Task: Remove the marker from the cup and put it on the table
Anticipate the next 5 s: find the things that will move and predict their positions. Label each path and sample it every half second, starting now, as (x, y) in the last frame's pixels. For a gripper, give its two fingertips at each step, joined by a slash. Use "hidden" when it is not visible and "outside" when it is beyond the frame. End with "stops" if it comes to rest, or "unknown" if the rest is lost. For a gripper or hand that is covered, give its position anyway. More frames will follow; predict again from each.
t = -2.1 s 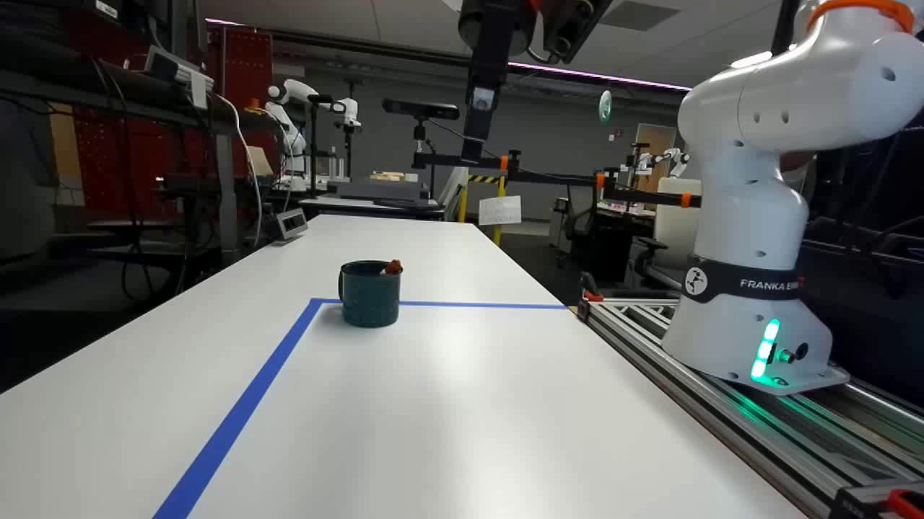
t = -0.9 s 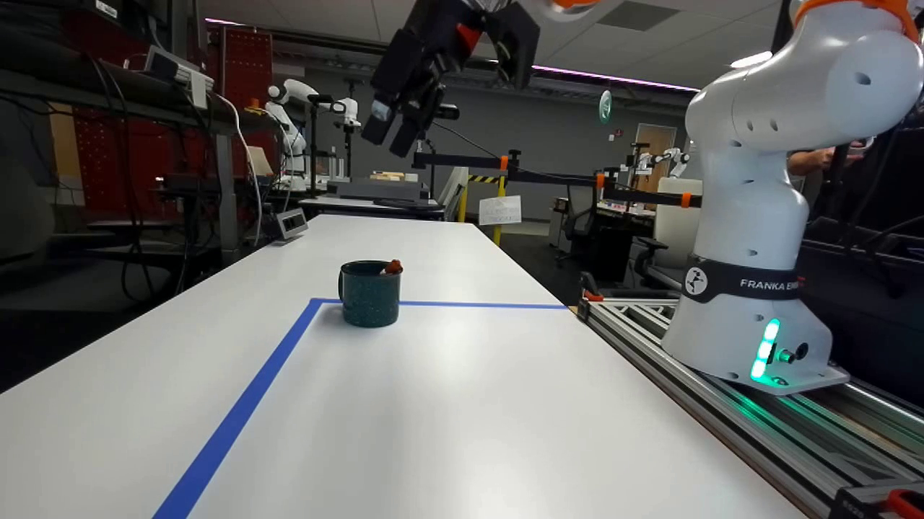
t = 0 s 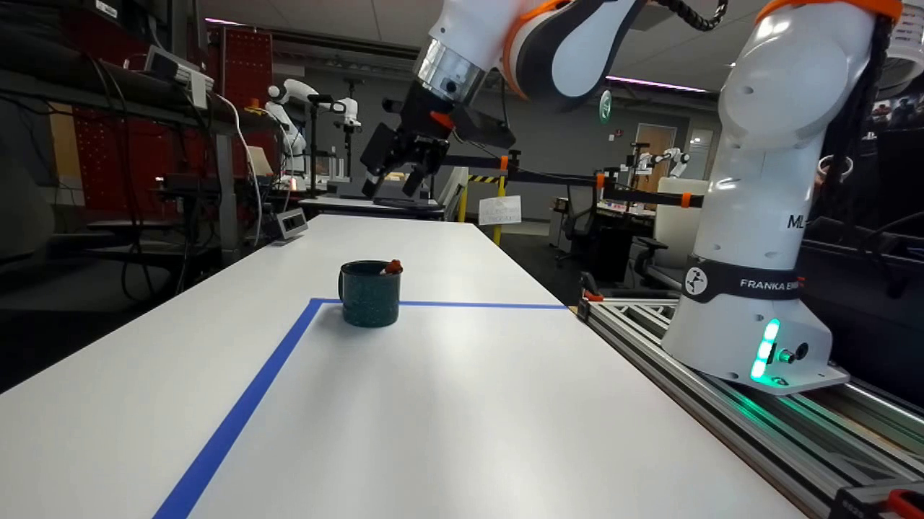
gripper: (405, 195)/(369, 198) (419, 214)/(381, 219) (425, 227)/(388, 231) (422, 228)/(386, 232) (421, 227)/(385, 232) (421, 230)/(386, 235) (422, 233)/(386, 238) (421, 241)/(385, 245) (422, 247)/(385, 252) (419, 259)/(382, 264) (406, 268)/(377, 272)

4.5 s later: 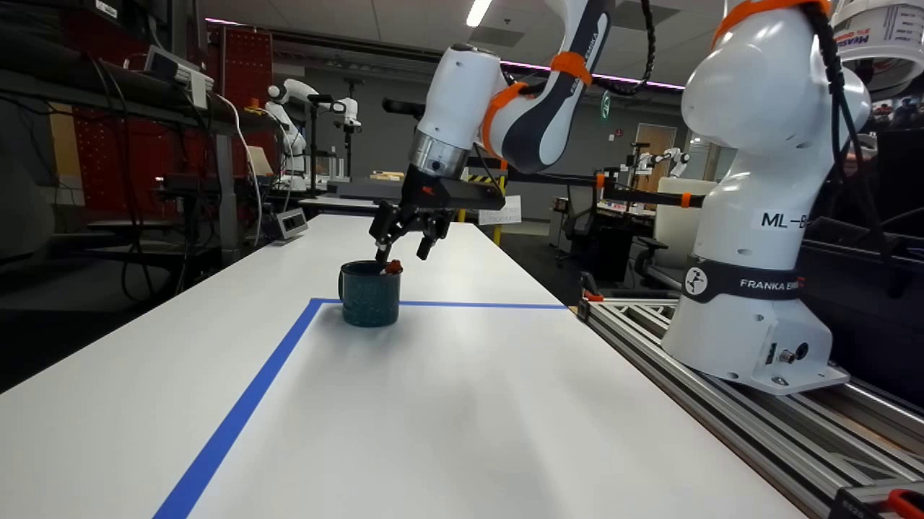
brown and white marker: (374, 288) (373, 288) (371, 288) (368, 288) (364, 288) (363, 288) (361, 288) (361, 288) (360, 288) (358, 277) (356, 257)
gripper: (419, 258)/(382, 263) (407, 268)/(377, 272) (399, 266)/(373, 269) (394, 266)/(373, 268) (392, 267)/(372, 269) (390, 267)/(370, 270) (389, 267)/(369, 270) (387, 267)/(368, 269) (380, 268)/(372, 269) (376, 260)/(368, 261) (374, 238)/(366, 238)

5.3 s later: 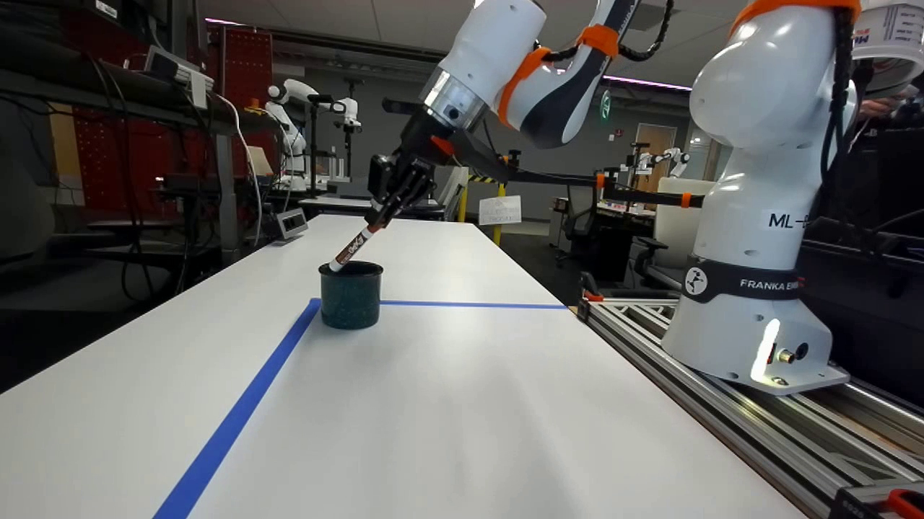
brown and white marker: (355, 247) (361, 259) (367, 271) (374, 294) (379, 312) (377, 316) (380, 328) stops
gripper: (379, 227)/(371, 226) (381, 211)/(374, 210) (392, 249)/(385, 248) (405, 284)/(399, 285) (406, 299)/(401, 300) (405, 308)/(400, 309) (408, 309)/(392, 314) (397, 282)/(369, 288) (403, 273)/(378, 291) (417, 242)/(404, 266) (421, 223)/(410, 245)

